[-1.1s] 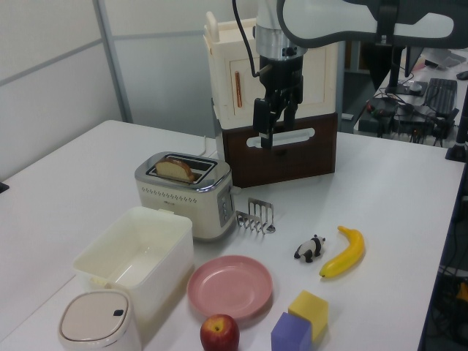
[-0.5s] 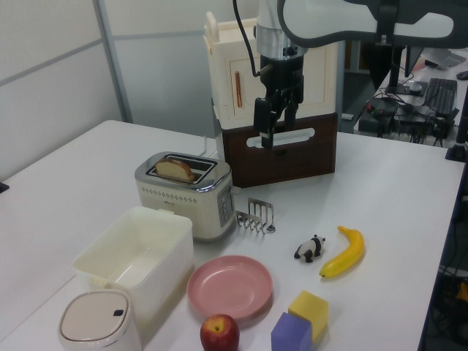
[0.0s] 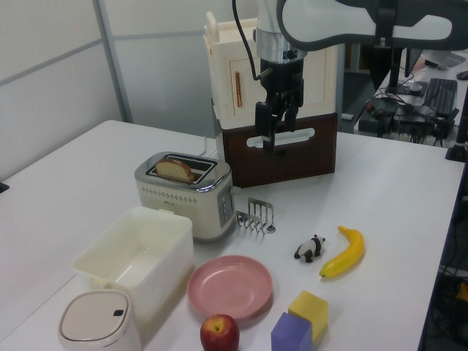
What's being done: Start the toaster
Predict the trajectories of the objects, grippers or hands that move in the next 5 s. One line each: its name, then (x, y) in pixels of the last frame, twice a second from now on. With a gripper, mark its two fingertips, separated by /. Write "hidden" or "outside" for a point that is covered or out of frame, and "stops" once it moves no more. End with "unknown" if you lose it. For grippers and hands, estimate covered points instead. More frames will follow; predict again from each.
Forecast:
toaster lever: (236, 190) (236, 190) (236, 190) (236, 190) (236, 190) (236, 190) (236, 191) (236, 192) (236, 196) (236, 204) (237, 208)
slice of bread: (175, 172) (175, 172) (175, 172) (175, 172) (175, 172) (175, 172) (175, 172) (175, 173) (175, 175) (177, 182) (178, 184)
gripper: (289, 131)/(269, 149) (280, 146)/(279, 148) (268, 156)/(267, 157) (249, 171)/(249, 171) (245, 186)/(244, 186) (247, 189)/(247, 189) (243, 187)/(243, 187) (238, 190)/(238, 190) (238, 191)/(238, 191) (239, 200)/(239, 200) (240, 204)/(240, 204)

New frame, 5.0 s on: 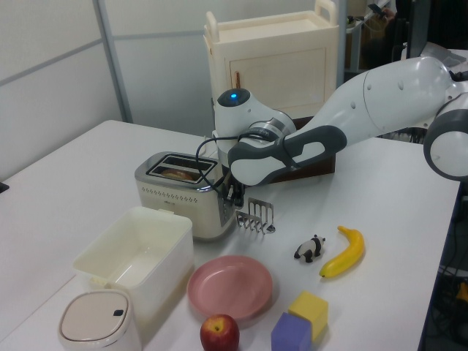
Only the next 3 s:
toaster lever: (237, 208) (237, 208) (237, 196) (236, 189) stops
slice of bread: (178, 184) (178, 184) (175, 177) (175, 172) stops
gripper: (240, 203)/(240, 203) (240, 204)/(240, 204) (239, 191)/(239, 191) (245, 172)/(245, 172) (268, 147)/(262, 156) (289, 115)/(272, 135) (292, 128)/(271, 148)

